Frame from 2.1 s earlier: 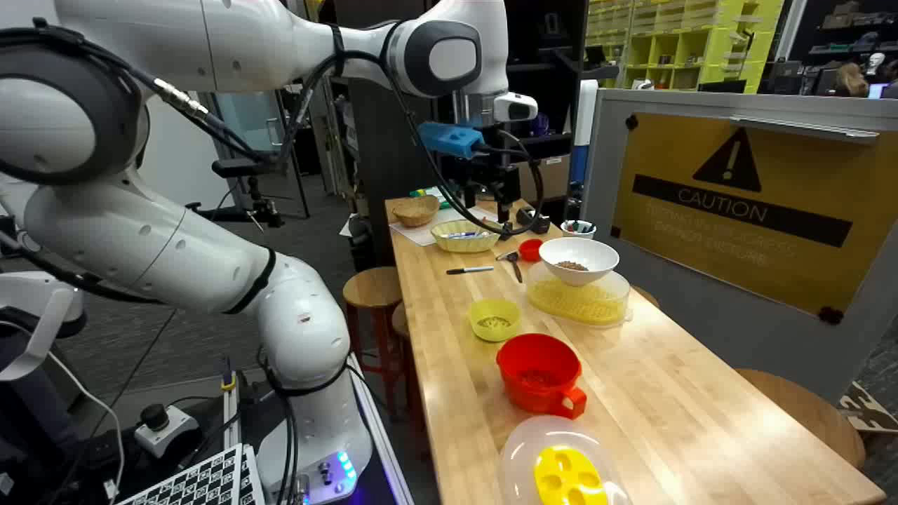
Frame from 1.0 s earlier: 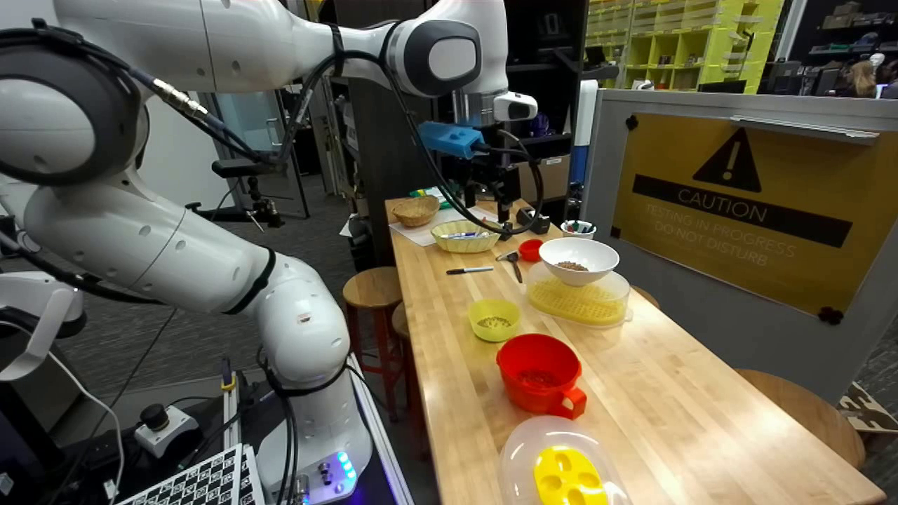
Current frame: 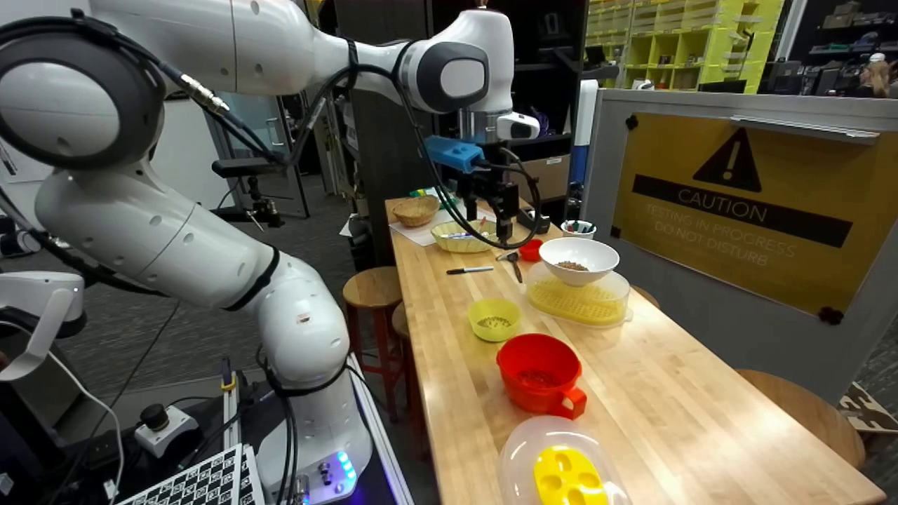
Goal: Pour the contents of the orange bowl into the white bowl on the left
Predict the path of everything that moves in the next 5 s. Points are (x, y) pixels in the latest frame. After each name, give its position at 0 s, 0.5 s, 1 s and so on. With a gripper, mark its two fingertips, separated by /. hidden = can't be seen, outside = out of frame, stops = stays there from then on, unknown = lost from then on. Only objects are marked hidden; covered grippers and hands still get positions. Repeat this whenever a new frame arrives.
gripper: (501, 236)/(473, 221) (511, 261)/(491, 242) (525, 279)/(510, 257) (525, 301)/(519, 278) (521, 310)/(524, 288) (513, 320)/(523, 298) (515, 329)/(522, 306) (528, 328)/(524, 300) (518, 307)/(506, 284) (518, 315)/(508, 290) (516, 327)/(508, 300)

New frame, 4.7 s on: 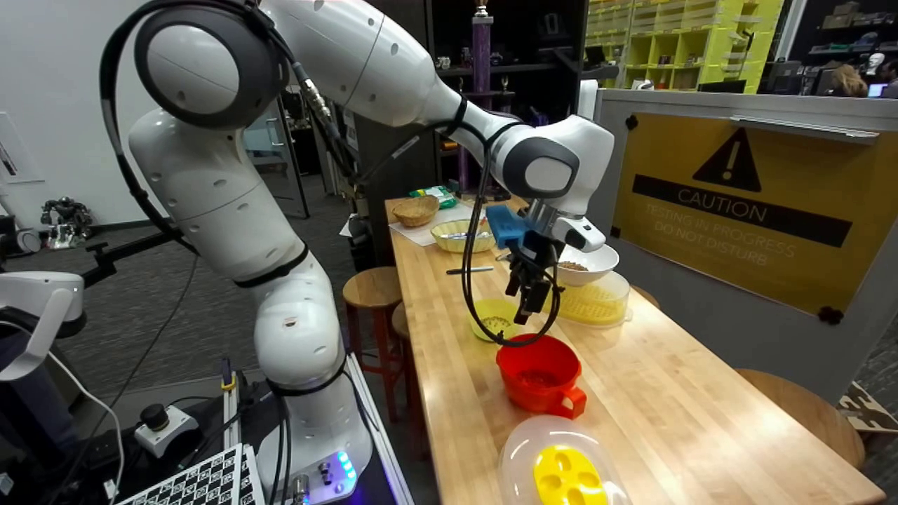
orange-red bowl with handle: (540, 375) (540, 375) (540, 375) (540, 375) (540, 375) (540, 374) (537, 372) (523, 374) (522, 370) (531, 358) (543, 318)
clear plate with yellow insert: (565, 476) (565, 476) (565, 476) (565, 476) (565, 476) (565, 476) (565, 476) (554, 486) stops
gripper: (519, 322)/(510, 296) (515, 327)/(508, 300) (525, 332)/(520, 304) (530, 346)/(528, 317) (521, 350)/(520, 321) (516, 351)/(515, 327) (515, 346)/(515, 338) (516, 342)/(516, 340) (517, 340)/(517, 338) (526, 327)/(526, 326) (533, 291)/(533, 290)

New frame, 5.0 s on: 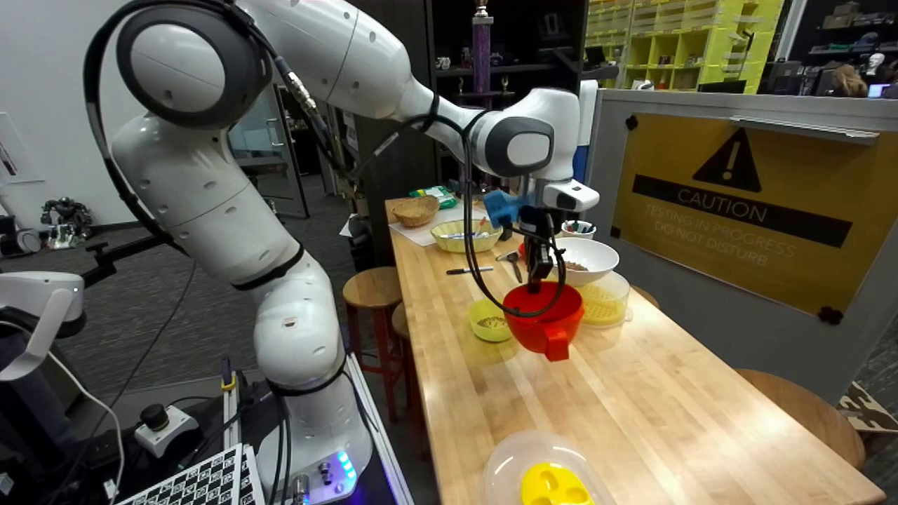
orange-red bowl with handle: (543, 318) (536, 286) (533, 276) (538, 265) (547, 254) (556, 243) (565, 233) (568, 225) (571, 220) (576, 216) (588, 213)
gripper: (533, 291)/(533, 290) (523, 263)/(522, 262) (515, 258)/(514, 257) (521, 248)/(520, 247) (528, 237)/(527, 236) (537, 227)/(536, 227) (545, 219)/(544, 218) (546, 211)/(545, 210) (550, 204)/(548, 204) (555, 204)/(553, 204) (567, 202)/(566, 202)

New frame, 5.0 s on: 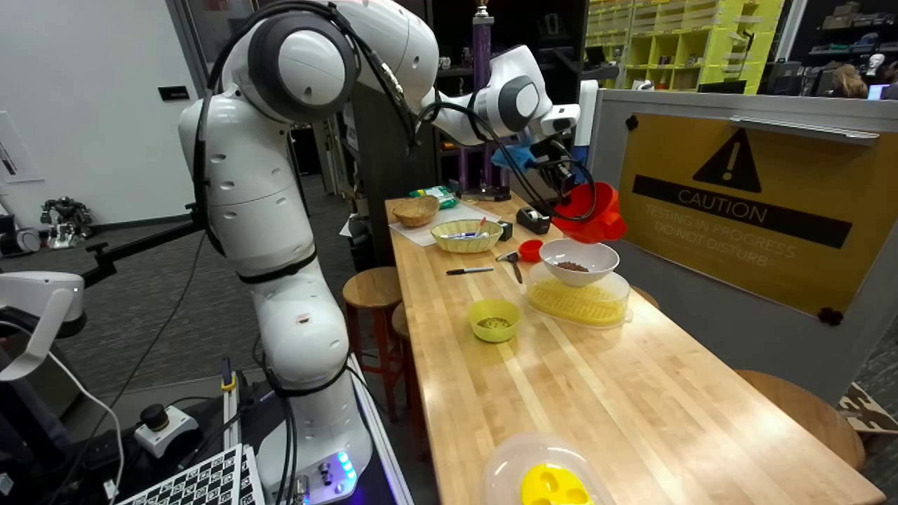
orange-red bowl with handle: (588, 213) (601, 209) (619, 197) (624, 197) (617, 208) (606, 218) (599, 217) (595, 209) (587, 204) stops
gripper: (567, 202)/(566, 202) (581, 199)/(580, 199) (601, 185)/(600, 184) (607, 185)/(607, 184) (599, 198)/(598, 197) (590, 209)/(590, 208) (586, 205)/(586, 204) (584, 198)/(584, 197) (577, 191)/(577, 191) stops

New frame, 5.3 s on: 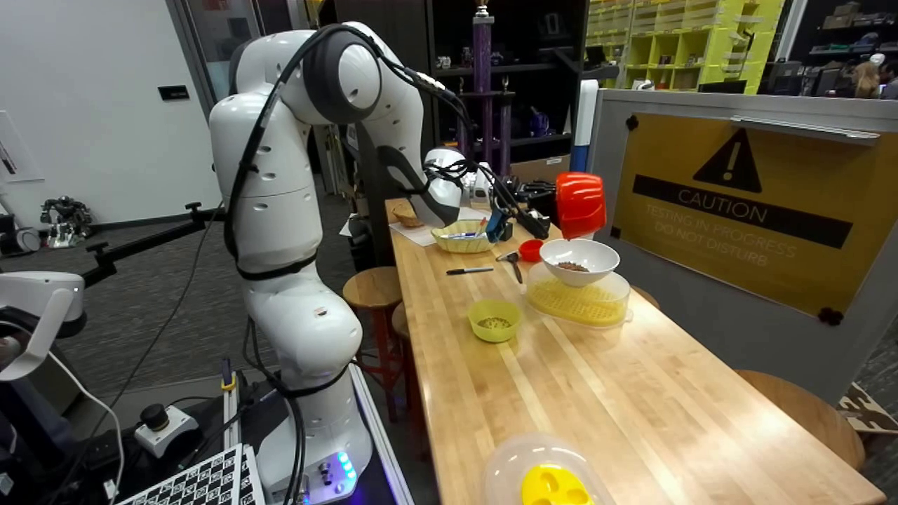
orange-red bowl with handle: (579, 205) (589, 199) (597, 194) (605, 191) (606, 182) (606, 172) (610, 179) (617, 189) (612, 203) (596, 223) (589, 226)
gripper: (574, 193)/(574, 192) (580, 187)/(580, 186) (592, 183)/(592, 182) (596, 179)/(596, 179) (598, 170)/(598, 169) (598, 162)/(598, 161) (597, 170)/(597, 169) (603, 178)/(603, 178) (596, 191)/(595, 191) (580, 215)/(579, 214) (580, 212)/(580, 211)

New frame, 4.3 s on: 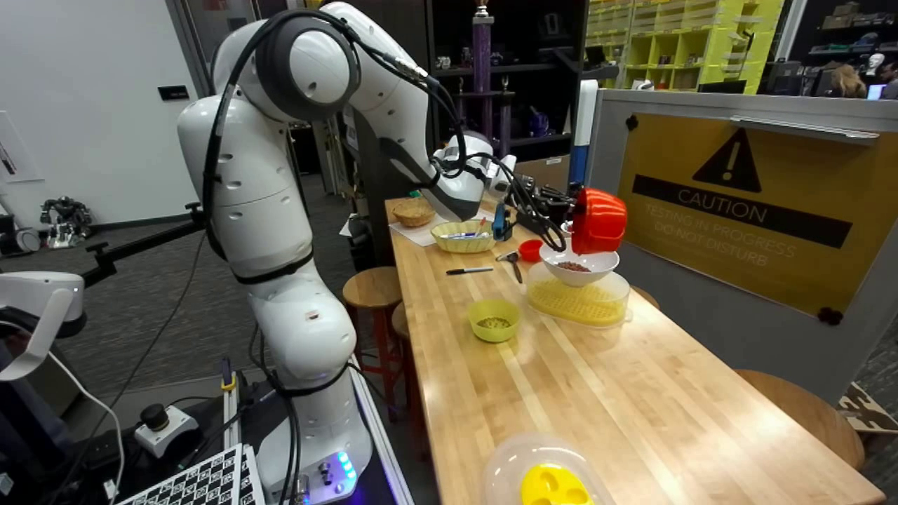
orange-red bowl with handle: (598, 222) (591, 225) (585, 228) (577, 238) (567, 258) (557, 266) (552, 283) (547, 301) (547, 319) (556, 325) (561, 324)
gripper: (584, 208)/(584, 207) (577, 219)/(577, 218) (584, 198)/(584, 197) (571, 218)/(571, 217) (567, 233)/(567, 232) (550, 242)/(550, 241) (541, 262)/(541, 261) (541, 279)/(541, 278) (542, 289)/(542, 288) (544, 290)/(542, 281) (551, 280)/(548, 264)

